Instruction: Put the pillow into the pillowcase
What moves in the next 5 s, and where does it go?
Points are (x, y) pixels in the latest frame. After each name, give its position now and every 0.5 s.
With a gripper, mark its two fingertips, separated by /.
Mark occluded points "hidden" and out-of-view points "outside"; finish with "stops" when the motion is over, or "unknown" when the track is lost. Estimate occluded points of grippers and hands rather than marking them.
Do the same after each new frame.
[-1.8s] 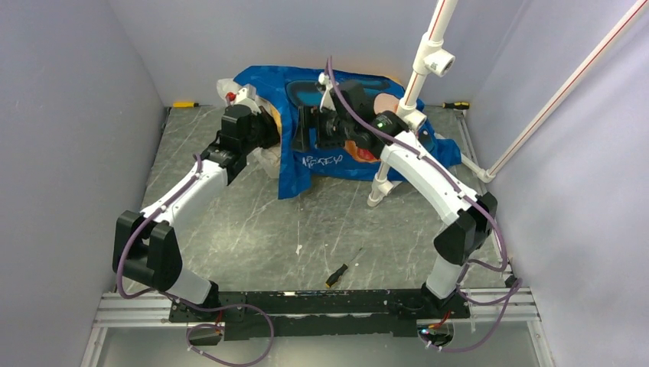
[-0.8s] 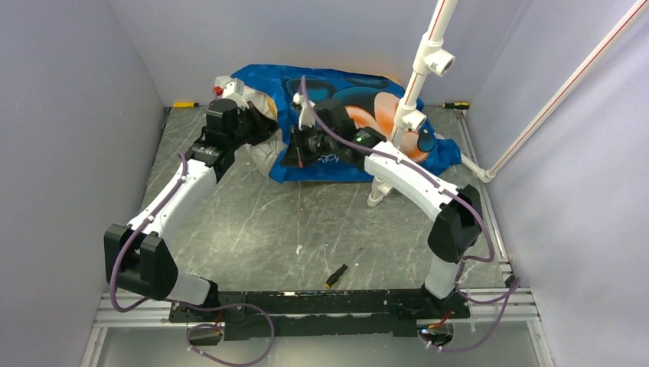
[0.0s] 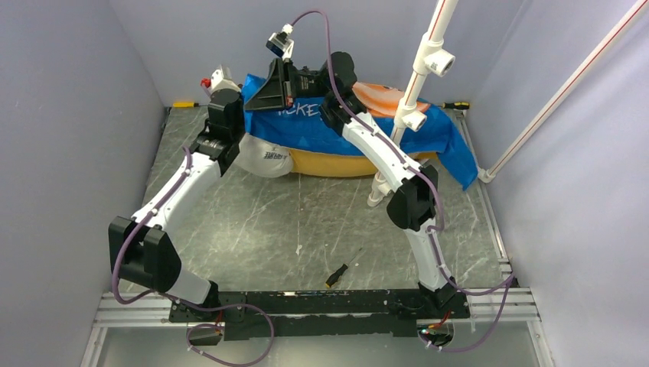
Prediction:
white pillow: (333, 132) (330, 134) (328, 136) (334, 134) hidden hidden hidden hidden hidden hidden (351, 136)
blue and orange pillowcase: (355, 128) (356, 129) (356, 131) (361, 129) (368, 129) (371, 136) (370, 141) (370, 141) (368, 138) stops
robot's left gripper: (274, 102)/(274, 102) (238, 128)/(261, 115) (216, 169)/(236, 150) (287, 119)/(287, 118) (303, 106)/(304, 106) (291, 126)/(291, 126) (285, 136)/(286, 135) (279, 132)/(279, 131) (270, 132)/(271, 132) (271, 133)/(272, 132) (265, 131)/(266, 129)
robot's right gripper: (243, 107)/(243, 107) (254, 116)/(254, 116) (257, 110)/(257, 110) (247, 106)/(247, 107) (248, 120)/(248, 121) (268, 82)/(273, 89) (280, 99)/(300, 96) (269, 141)/(292, 128) (309, 166)/(334, 143) (301, 179)/(319, 155) (306, 150)/(306, 150)

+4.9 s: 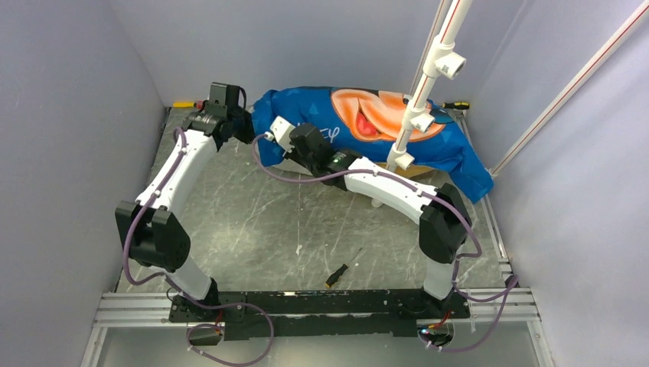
white pillow: (353, 136) (331, 133) (313, 141) (302, 131) (292, 128) (292, 128) (292, 128) (296, 129) (317, 132) (329, 134) (333, 138)
blue and orange pillowcase: (368, 135) (372, 127) (354, 123) (343, 114) (333, 112) (333, 112) (333, 111) (334, 113) (341, 130) (343, 137) (348, 141)
robot's left gripper: (267, 130)/(267, 129) (217, 126)/(242, 106) (216, 140)/(245, 133) (218, 158)/(246, 151) (208, 166)/(229, 151) (213, 165)/(226, 148) (209, 161)/(223, 146) (224, 157)/(233, 145) (278, 128)/(278, 128) (291, 124)/(291, 124) (300, 130)/(300, 130)
robot's right gripper: (307, 150)/(307, 149) (305, 137)/(305, 136) (291, 132)/(291, 132) (274, 98)/(295, 93) (295, 84)/(318, 77) (277, 153)/(299, 145) (304, 159)/(315, 155) (296, 154)/(296, 154) (275, 132)/(275, 132) (262, 119)/(262, 119) (267, 121)/(267, 121)

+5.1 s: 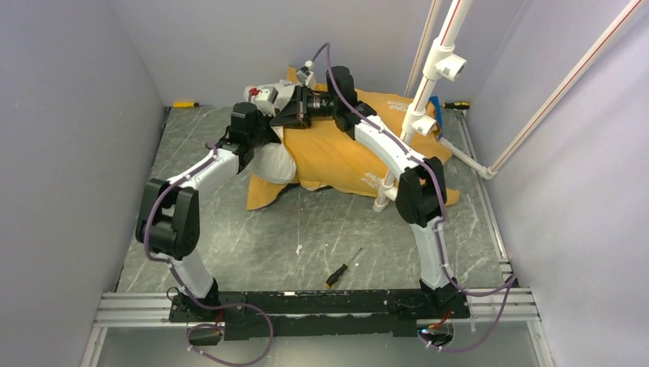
white pillow: (334, 139) (324, 145) (326, 145) (327, 131) (329, 116) (330, 118) (320, 137) (314, 146) (315, 143) stops
blue and orange pillowcase: (349, 142) (354, 146) (354, 146) (351, 137) (348, 127) (350, 129) (351, 138) stops
robot's left gripper: (297, 132)/(298, 132) (242, 160)/(264, 153) (257, 193)/(270, 183) (293, 139)/(293, 139) (293, 107)/(293, 107) (302, 107)/(302, 107) (301, 151)/(301, 151) (296, 156)/(296, 156) (316, 137)/(316, 137) (307, 146)/(307, 146) (306, 147)/(306, 147)
robot's right gripper: (269, 124)/(269, 124) (274, 143)/(274, 143) (273, 143)/(273, 143) (269, 112)/(269, 112) (268, 102)/(268, 102) (274, 97)/(274, 97) (270, 112)/(270, 112) (250, 124)/(250, 124) (259, 113)/(259, 113) (270, 102)/(279, 104) (300, 139)/(315, 137)

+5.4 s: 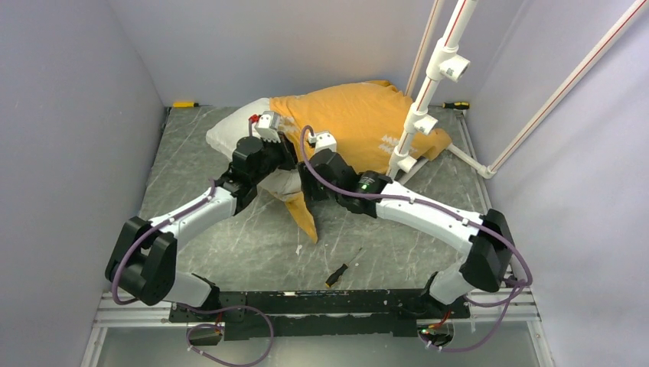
robot's left gripper: (306, 149)/(306, 149) (303, 151)/(303, 151) (305, 141)/(305, 141) (292, 134)/(292, 134) (292, 138)/(292, 138) (290, 141)/(290, 141) (289, 142)/(289, 142) (293, 138)/(293, 138) (291, 127)/(291, 127) (284, 127)/(285, 127) (230, 153)/(262, 152)
robot's right gripper: (303, 186)/(321, 181) (308, 175)/(311, 175) (303, 166)/(304, 166) (289, 164)/(289, 164) (280, 151)/(288, 148) (274, 172)/(293, 159) (292, 163)/(301, 158) (296, 157)/(296, 157) (280, 146)/(280, 146) (279, 140)/(279, 140) (282, 148)/(282, 148)

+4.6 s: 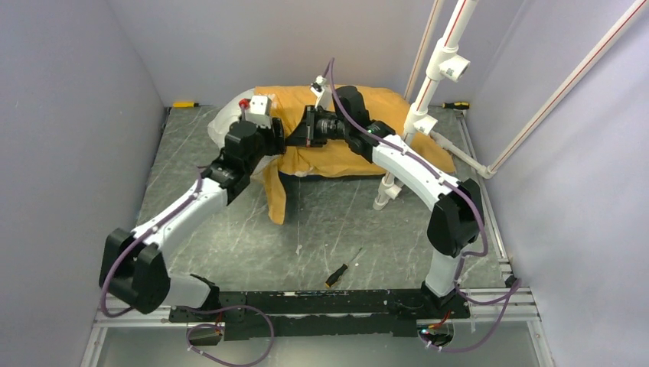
white pillow: (320, 134) (326, 130) (331, 127) (337, 124) (343, 131) (346, 139) (346, 147) (339, 156) (336, 162) stops
blue and orange pillowcase: (349, 135) (353, 132) (358, 129) (362, 127) (369, 137) (371, 144) (372, 149) (371, 156) stops
robot's left gripper: (269, 131)/(288, 134) (204, 163)/(236, 155) (237, 150)/(245, 142) (293, 122)/(294, 122) (296, 128)/(296, 128) (283, 146)/(283, 146) (281, 166)/(281, 166) (291, 185)/(291, 186) (305, 211)/(305, 211) stops
robot's right gripper: (284, 143)/(284, 143) (281, 149)/(282, 149) (280, 147)/(280, 147) (277, 106)/(277, 106) (276, 116)/(281, 119) (287, 108)/(313, 100) (281, 98)/(305, 94) (285, 136)/(292, 134) (288, 139)/(304, 135) (294, 145)/(310, 138) (295, 139)/(295, 139)

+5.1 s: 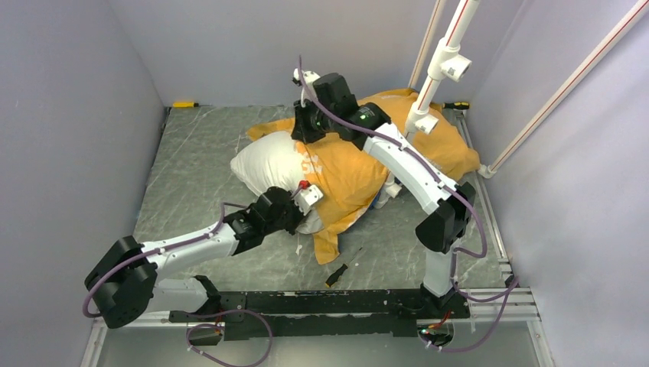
white pillow: (336, 164) (323, 156) (317, 158) (324, 155) (335, 147) (350, 135) stops
blue and orange pillowcase: (367, 159) (351, 148) (351, 146) (352, 145) (356, 141) (365, 132) (367, 133) stops
robot's left gripper: (307, 213)/(307, 214) (310, 192)/(311, 193) (254, 194)/(283, 198) (247, 201)/(262, 179) (302, 152)/(302, 152) (330, 139)/(330, 139) (326, 136)/(326, 136) (322, 140)/(323, 140) stops
robot's right gripper: (292, 137)/(292, 137) (271, 140)/(271, 139) (283, 140)/(283, 140) (286, 149)/(286, 149) (282, 123)/(282, 123) (274, 108)/(274, 108) (265, 131)/(270, 130) (285, 112)/(310, 100) (313, 128)/(341, 120) (334, 128)/(355, 120) (342, 125)/(342, 125)

